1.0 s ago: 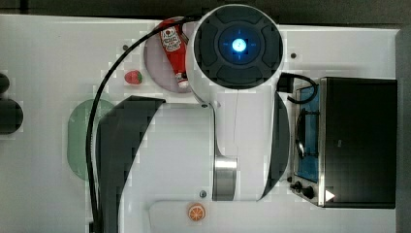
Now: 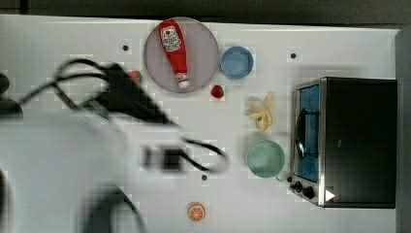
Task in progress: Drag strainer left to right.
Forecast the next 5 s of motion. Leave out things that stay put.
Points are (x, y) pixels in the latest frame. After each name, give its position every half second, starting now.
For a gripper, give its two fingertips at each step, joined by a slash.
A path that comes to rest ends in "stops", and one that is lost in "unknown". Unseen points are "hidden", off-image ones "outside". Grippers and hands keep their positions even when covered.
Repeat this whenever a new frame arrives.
green oval strainer: (97, 140) (97, 140) (97, 140) (97, 140) (97, 140) (103, 140) (119, 139) (148, 140) (171, 136) (195, 136) (217, 138)
gripper: (164, 149)/(130, 110) (101, 162)/(82, 133) (86, 152)/(77, 121) (89, 146)/(89, 119) (115, 160)/(114, 135) (120, 150)/(120, 124) (140, 153)/(141, 127) (166, 154)/(168, 128) (188, 147)/(191, 122) (213, 147)/(217, 122) (231, 148)/(232, 123)

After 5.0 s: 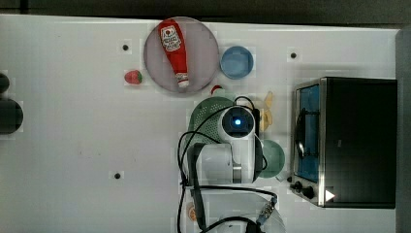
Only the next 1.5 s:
gripper: (230, 149)/(232, 124) (237, 147)/(237, 122) (247, 139)/(237, 110) (236, 136)/(215, 96)

